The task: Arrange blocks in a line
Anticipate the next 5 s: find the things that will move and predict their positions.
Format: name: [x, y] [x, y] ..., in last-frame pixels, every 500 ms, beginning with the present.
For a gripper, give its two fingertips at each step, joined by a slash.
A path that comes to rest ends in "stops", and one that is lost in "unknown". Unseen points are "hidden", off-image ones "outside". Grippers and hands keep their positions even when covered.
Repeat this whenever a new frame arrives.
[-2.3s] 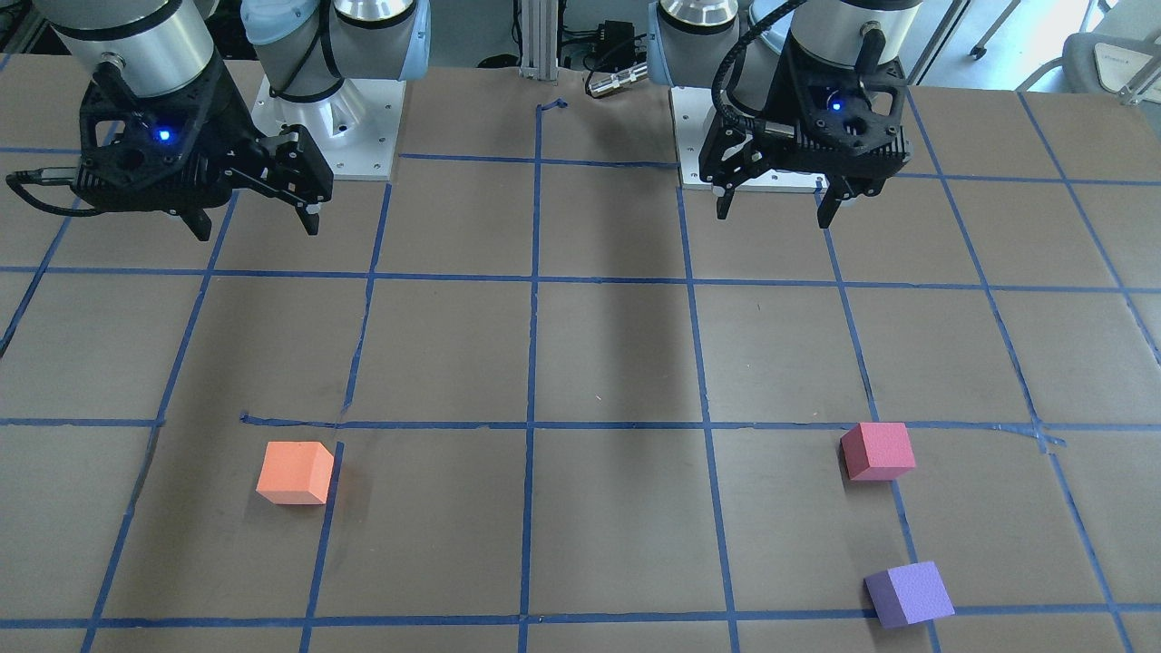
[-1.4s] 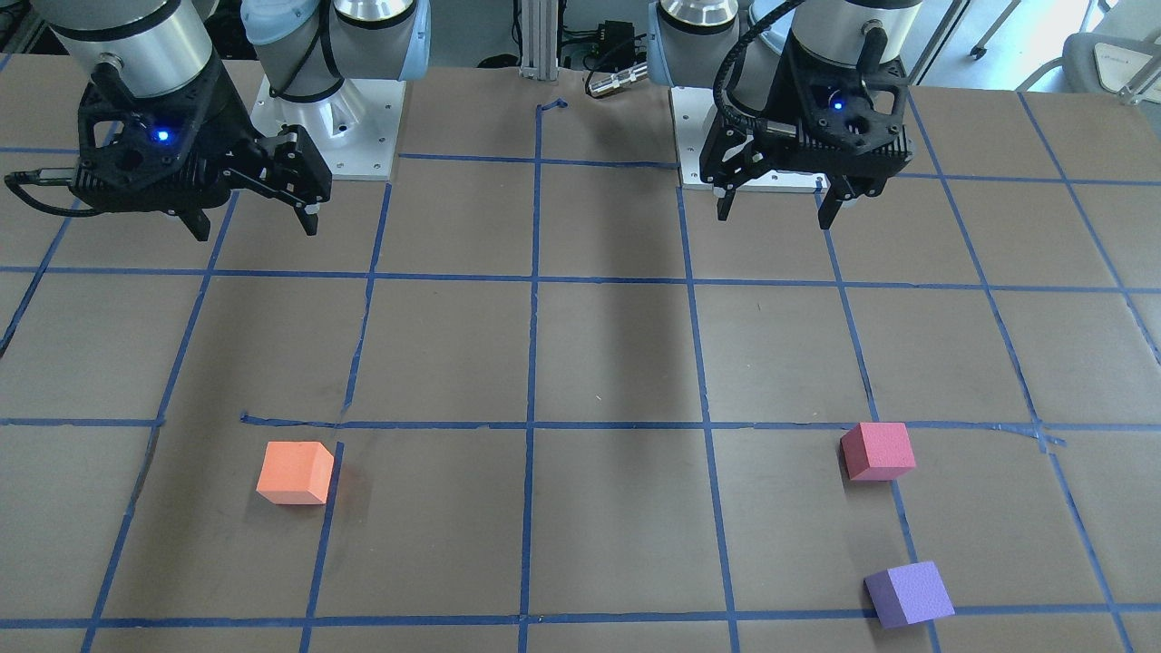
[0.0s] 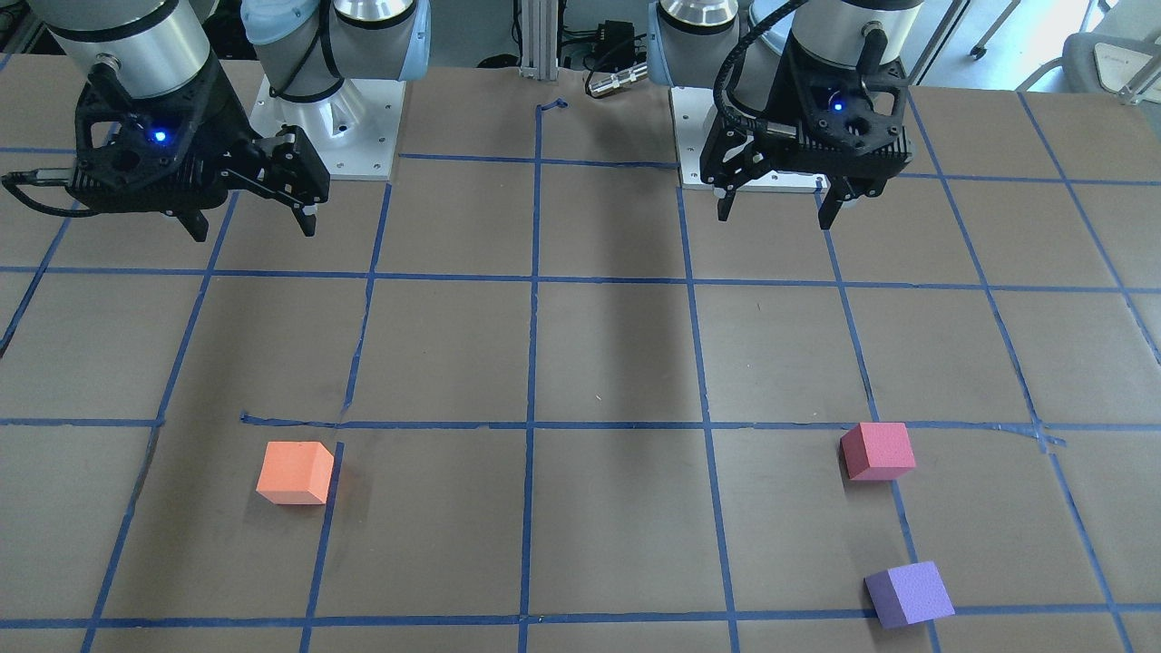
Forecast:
orange block: [296, 472] [296, 472] [296, 472] [296, 472] [296, 472] [296, 472] [296, 472] [345, 480] [399, 488] [536, 486] [554, 481]
robot's right gripper: [308, 229]/[208, 234] [302, 246]/[200, 251] [310, 415]/[218, 420] [308, 486]/[227, 489] [320, 480]/[246, 481] [325, 478]/[257, 479] [323, 479]/[268, 480] [318, 484]/[273, 485] [424, 495]/[377, 496] [564, 489]/[519, 491] [587, 474]/[544, 476]

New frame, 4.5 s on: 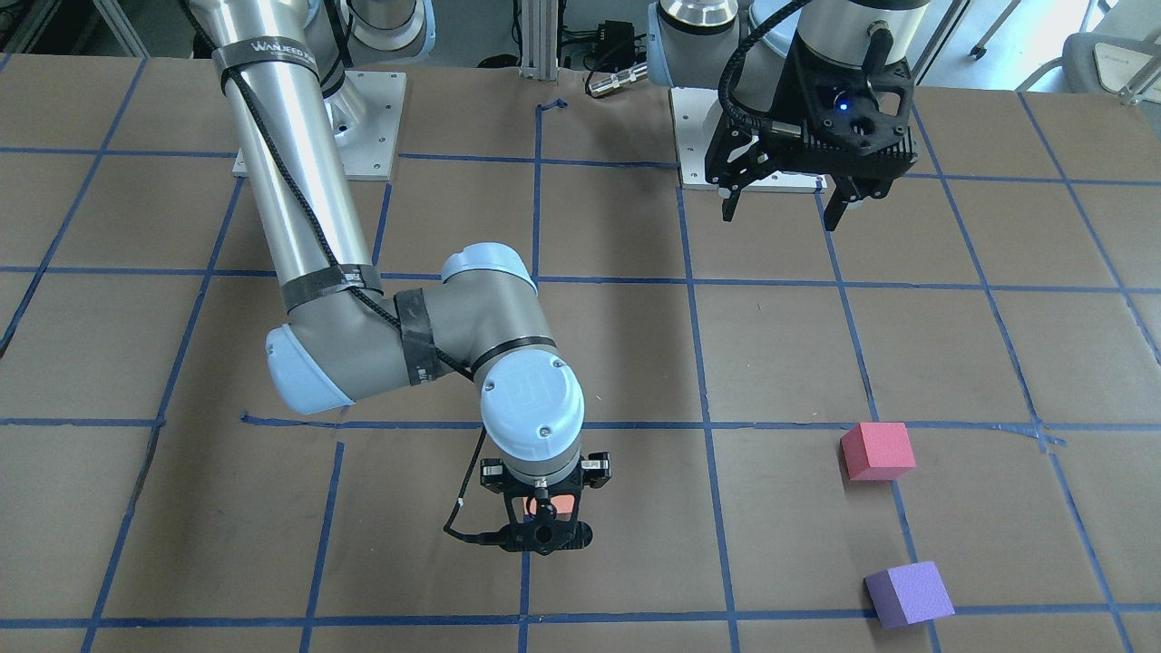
orange block: [548, 486] [554, 480] [561, 474] [566, 470] [566, 470] [566, 470] [566, 470] [566, 470] [566, 470] [587, 474] [632, 483]
robot's left gripper: [821, 226]/[727, 219] [834, 229]/[739, 220] [837, 232]/[742, 220] [868, 237]/[772, 227] [880, 284]/[790, 280] [728, 389]/[644, 398] [607, 472]/[531, 489] [586, 500]/[513, 515] [583, 496]/[517, 507] [581, 486]/[520, 496] [576, 489]/[534, 495]
robot's right gripper: [569, 487]/[525, 489] [587, 474]/[544, 476] [598, 471]/[532, 475] [556, 443]/[478, 447] [451, 335]/[361, 336] [375, 256]/[281, 257] [352, 250]/[255, 251] stops

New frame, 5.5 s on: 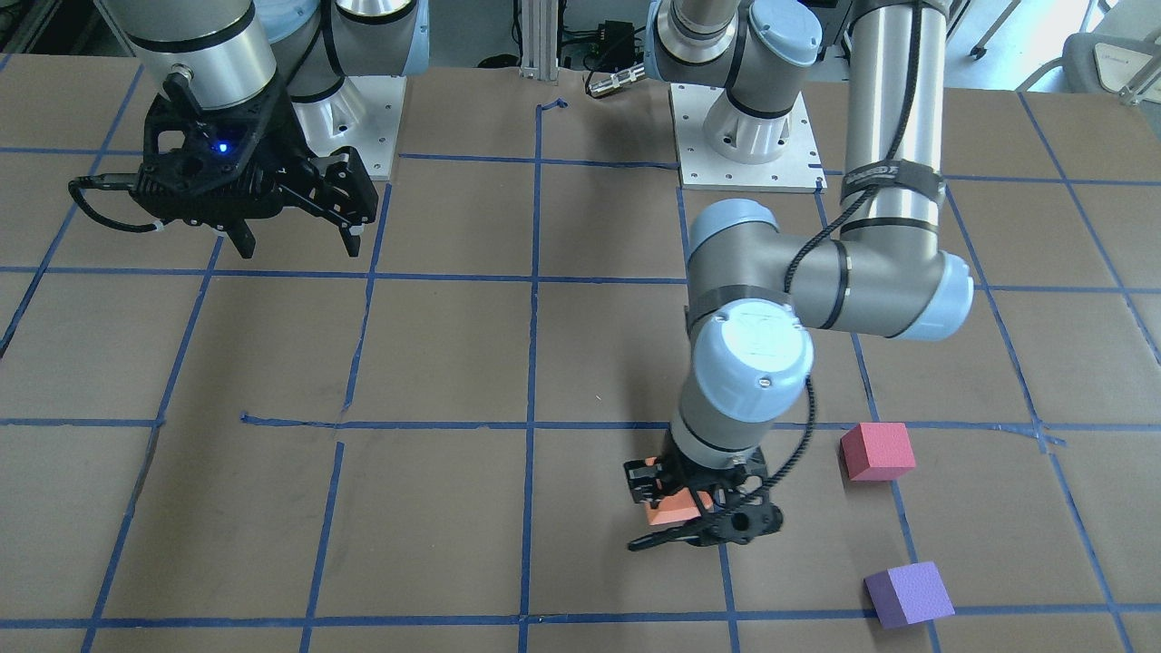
orange block: [678, 492] [771, 498] [863, 505] [906, 507] [904, 505] [902, 502] [901, 504] [900, 505] [898, 506] [893, 506] [888, 506]
robot's left gripper: [682, 501]/[640, 512] [849, 517]/[807, 526] [919, 514]/[878, 520] [917, 515]/[880, 519] [916, 514]/[879, 518] [912, 511]/[874, 514] [915, 512]/[878, 514] [914, 516]/[878, 518] [906, 515]/[870, 517] [900, 515]/[865, 518] [897, 514]/[861, 517]

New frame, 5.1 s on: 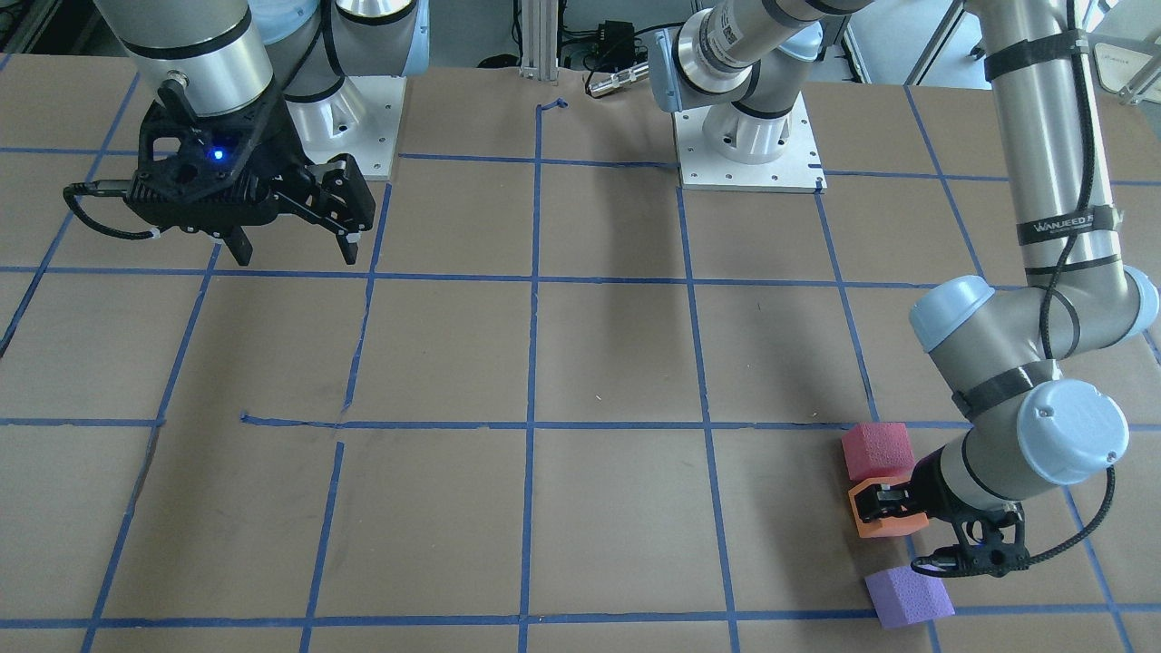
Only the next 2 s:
robot's left gripper: [901, 513]/[858, 517] [921, 511]/[865, 518] [940, 495]/[876, 502] [917, 442]/[840, 444] [881, 369]/[796, 367]

